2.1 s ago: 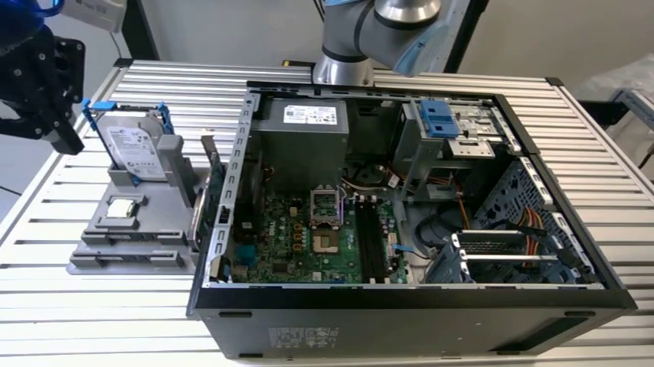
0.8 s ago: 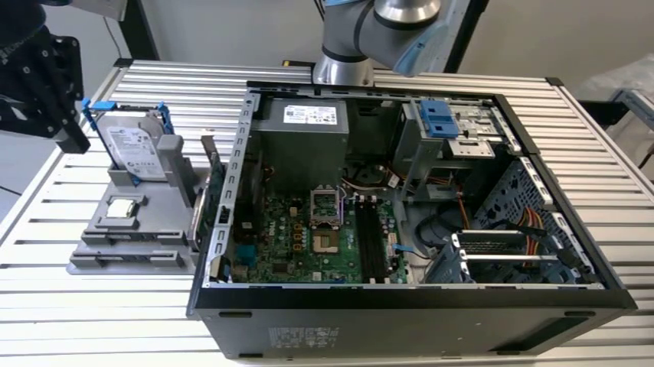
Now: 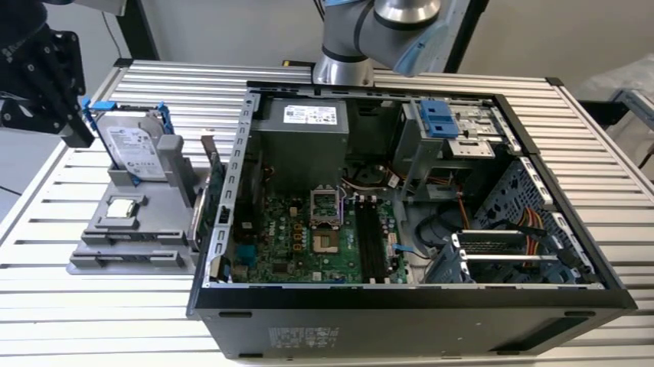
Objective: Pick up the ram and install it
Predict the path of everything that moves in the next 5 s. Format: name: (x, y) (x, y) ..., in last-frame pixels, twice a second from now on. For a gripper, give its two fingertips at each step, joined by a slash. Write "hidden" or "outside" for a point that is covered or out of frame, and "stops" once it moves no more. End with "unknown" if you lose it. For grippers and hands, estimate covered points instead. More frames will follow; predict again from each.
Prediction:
gripper: (84, 143)/(84, 143) (83, 142)/(83, 142) (83, 142)/(83, 142) (83, 142)/(83, 142) (92, 105)/(58, 166) (92, 105)/(58, 166) (91, 105)/(58, 166) (92, 106)/(59, 166) (93, 109)/(60, 169) stops

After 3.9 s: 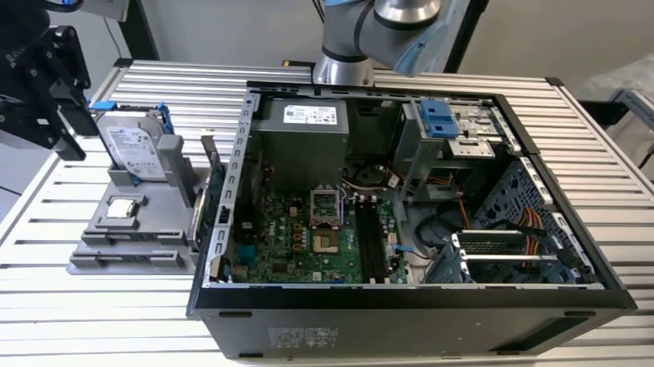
gripper: (93, 108)/(60, 169) (94, 110)/(61, 171) (94, 111)/(62, 171) (95, 113)/(63, 173) (97, 116)/(65, 176) (98, 118)/(67, 178) (99, 120)/(68, 180) (100, 123)/(70, 182) (101, 125)/(71, 185) (101, 128)/(71, 188) (102, 131)/(73, 191)

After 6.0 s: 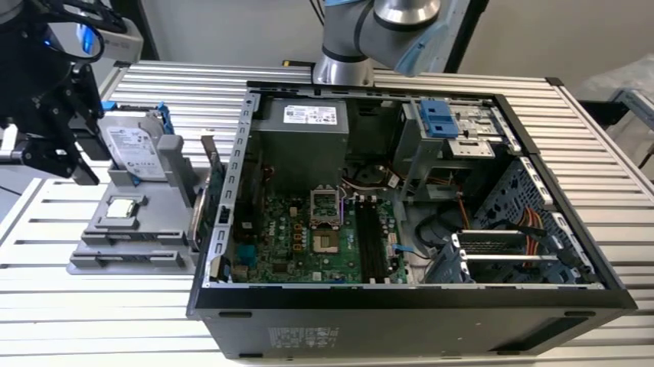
gripper: (105, 135)/(76, 195) (106, 137)/(78, 197) (107, 139)/(79, 198) (108, 140)/(80, 200) (108, 142)/(80, 201) (108, 143)/(81, 203) (109, 145)/(82, 204) (110, 147)/(83, 206) stops

